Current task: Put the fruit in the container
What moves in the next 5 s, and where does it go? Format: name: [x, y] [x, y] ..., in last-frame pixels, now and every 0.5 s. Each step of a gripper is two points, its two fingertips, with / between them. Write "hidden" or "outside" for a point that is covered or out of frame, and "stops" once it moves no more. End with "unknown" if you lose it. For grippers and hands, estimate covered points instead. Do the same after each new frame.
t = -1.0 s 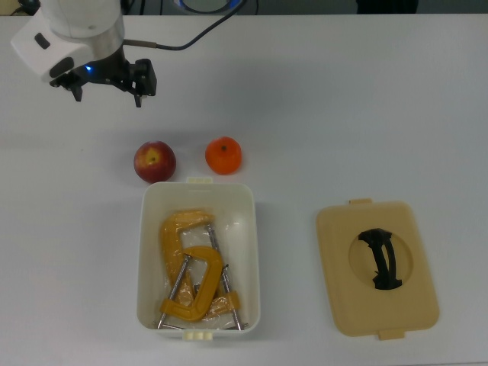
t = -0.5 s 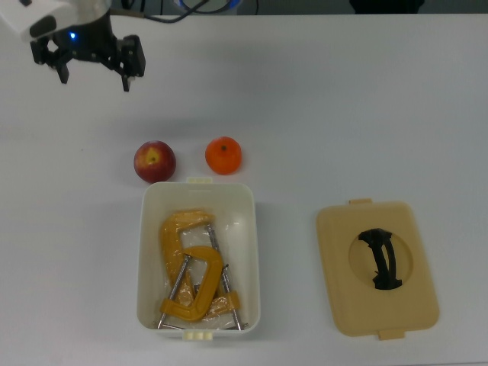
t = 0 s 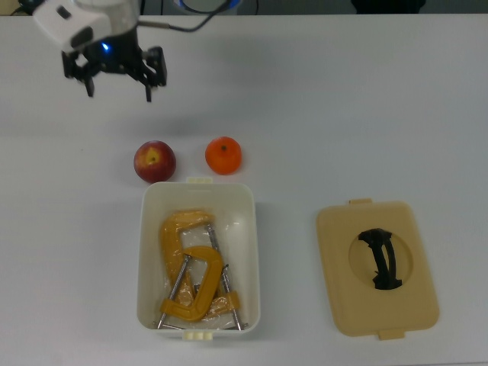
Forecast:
red apple: [155, 162] [155, 162] [155, 162] [156, 161] [154, 161] [148, 162] [150, 166] [168, 180] [176, 212] [177, 228] [178, 228]
gripper: [93, 93]/[146, 97] [127, 132]/[175, 133] [141, 148]/[187, 146] [138, 157]/[183, 154] [127, 159]/[172, 157] [127, 163]/[167, 161] [124, 162]/[167, 162] [132, 166]/[181, 166] [166, 193]/[220, 194] [171, 154]/[223, 152] [200, 142]/[245, 136]

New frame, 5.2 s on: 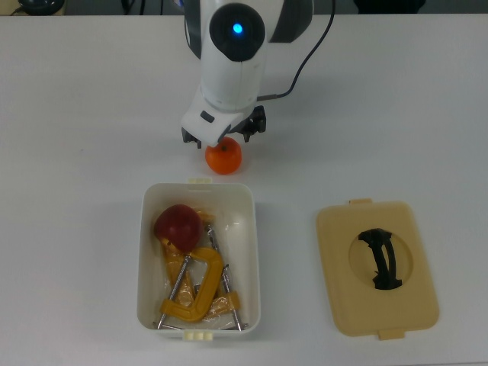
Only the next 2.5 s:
orange: [223, 156] [223, 157] [221, 151] [212, 156] [208, 196] [229, 225]
gripper: [202, 145]/[245, 139] [200, 152]/[239, 146] [202, 146]/[236, 140] [185, 147]/[227, 143] [174, 182]/[223, 181] [155, 141]/[208, 141]

